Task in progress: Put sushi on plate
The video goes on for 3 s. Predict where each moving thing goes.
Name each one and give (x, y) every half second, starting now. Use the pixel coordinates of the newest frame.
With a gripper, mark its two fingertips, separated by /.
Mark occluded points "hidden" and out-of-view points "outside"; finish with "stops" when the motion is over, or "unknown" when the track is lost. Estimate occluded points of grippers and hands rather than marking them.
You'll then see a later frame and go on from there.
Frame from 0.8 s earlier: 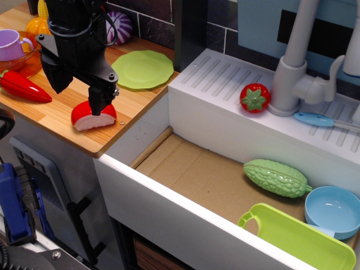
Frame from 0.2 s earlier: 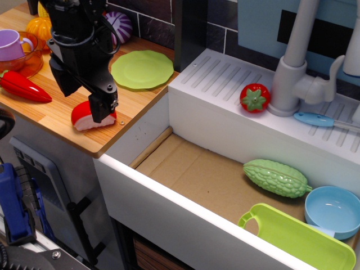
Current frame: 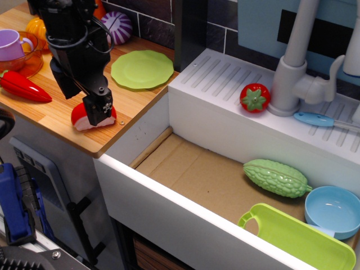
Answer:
red and white toy sushi: (93, 115) (93, 115) (93, 115) (92, 117) (98, 103) (126, 79) (143, 64)
black robot gripper: (69, 98)/(94, 124) (78, 98)/(100, 125) (86, 101)/(106, 127) (86, 110)/(101, 129) (92, 98)/(107, 116) (120, 73)/(133, 91) (137, 59)/(148, 75)

